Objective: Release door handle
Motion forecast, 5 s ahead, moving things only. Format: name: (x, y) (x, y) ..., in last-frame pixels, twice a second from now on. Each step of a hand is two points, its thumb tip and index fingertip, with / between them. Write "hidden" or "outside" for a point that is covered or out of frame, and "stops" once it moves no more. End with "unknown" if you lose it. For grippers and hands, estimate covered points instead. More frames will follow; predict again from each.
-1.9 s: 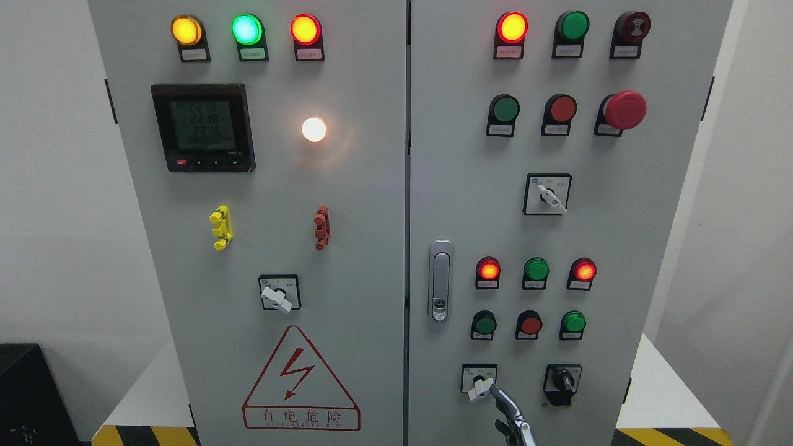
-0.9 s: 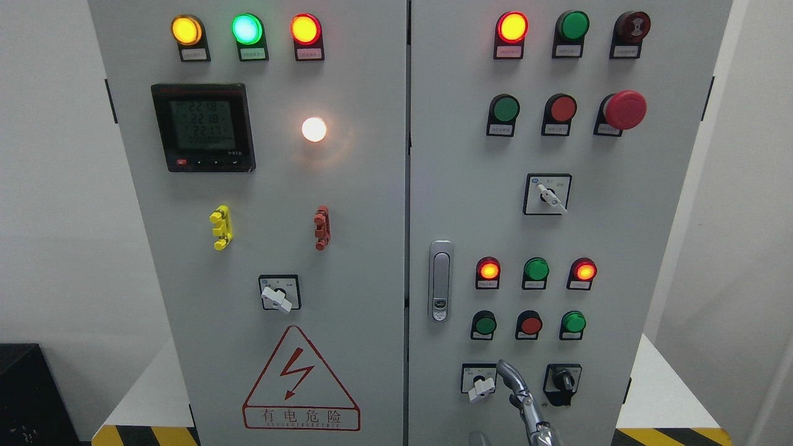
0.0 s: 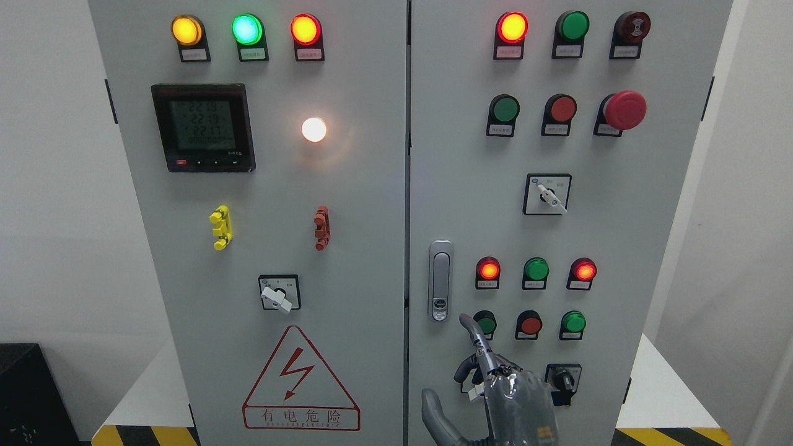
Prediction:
gray robot hand: (428, 390)/(462, 316) (415, 384)/(442, 311) (410, 374)/(437, 304) (411, 369)/(437, 302) (411, 367)/(437, 301) (411, 368)/(437, 301) (411, 369)/(437, 301) (411, 371)/(437, 302) (411, 373)/(437, 302) stops

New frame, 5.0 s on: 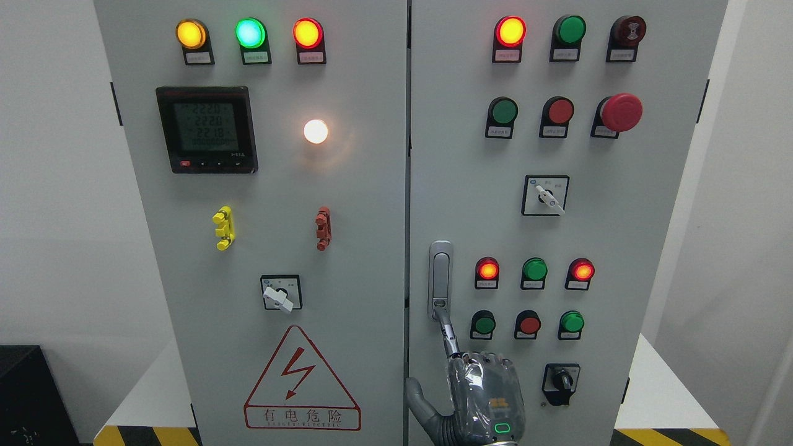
gray robot hand: (410, 379)/(437, 306) (410, 380)/(437, 308) (410, 383)/(437, 310) (411, 384)/(437, 312) (413, 386)/(437, 314) (414, 380)/(436, 317) (415, 370)/(439, 322) (419, 358)/(445, 339) (418, 341)/(456, 345) (420, 321)/(464, 333) (419, 309)/(465, 322)

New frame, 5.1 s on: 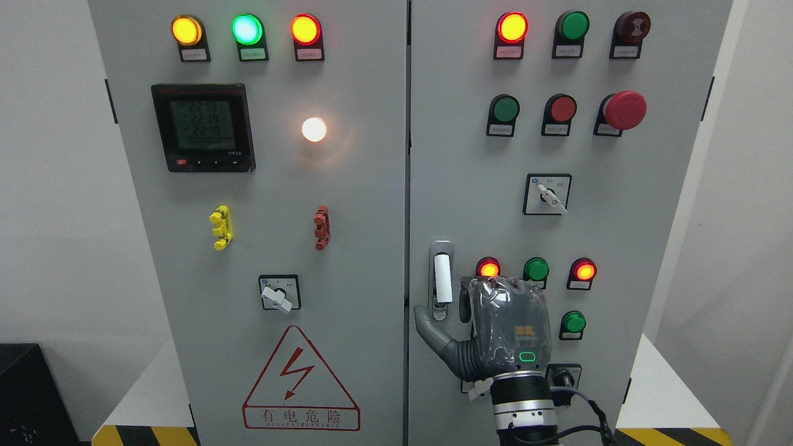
silver door handle lever: (442, 278) (442, 278) (442, 278) (445, 277) (449, 276) (452, 275) (455, 272) (457, 269) stops
gray robot hand: (419, 307)/(465, 320) (424, 304)/(468, 317) (430, 299)/(472, 316) (437, 296)/(478, 314) (443, 294)/(484, 313) (451, 293)/(492, 311) (458, 290)/(499, 308) (464, 284)/(505, 303) (468, 278)/(508, 297) (470, 282)/(508, 301) (470, 291)/(507, 312)

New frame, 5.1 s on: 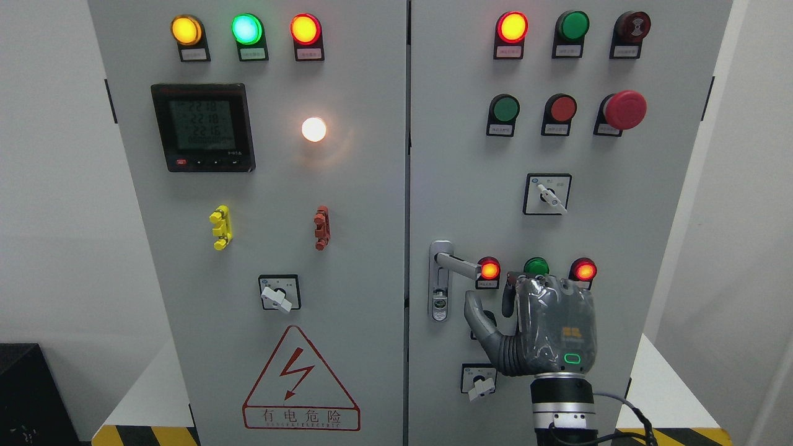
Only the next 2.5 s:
gray robot hand: (470, 292)/(507, 315) (470, 322)/(503, 324) (477, 346)/(508, 326) (511, 345)/(550, 303) (546, 345)/(592, 280) (566, 344)/(617, 266)

